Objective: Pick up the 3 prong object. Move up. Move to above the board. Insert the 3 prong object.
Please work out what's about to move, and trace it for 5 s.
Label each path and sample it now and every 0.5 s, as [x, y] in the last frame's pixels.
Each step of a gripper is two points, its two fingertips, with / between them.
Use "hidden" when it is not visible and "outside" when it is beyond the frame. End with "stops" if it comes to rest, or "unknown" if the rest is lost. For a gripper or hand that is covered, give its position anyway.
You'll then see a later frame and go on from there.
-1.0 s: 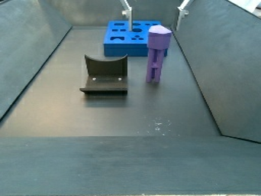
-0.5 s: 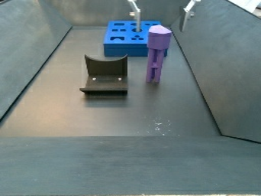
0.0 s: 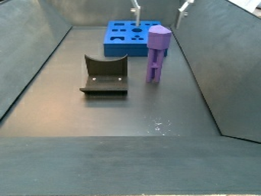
purple three-prong peg: [157, 51] [157, 51] [157, 51] [157, 51] [158, 50] [158, 50] [159, 40] [161, 23] [164, 0] [157, 0] hidden
gripper: [140, 26]/[173, 28] [145, 29]/[179, 32] [140, 35]/[172, 39] [141, 42]/[172, 46] [149, 42]/[163, 44] [151, 43]/[165, 45] [152, 32]/[167, 34] [155, 13]/[170, 15] outside outside outside

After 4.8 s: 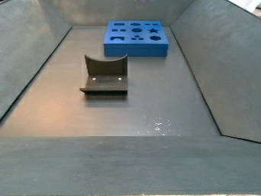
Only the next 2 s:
purple three-prong peg: hidden hidden [140, 0] [141, 6] [140, 11]
gripper: outside outside outside outside [135, 2]/[147, 3]

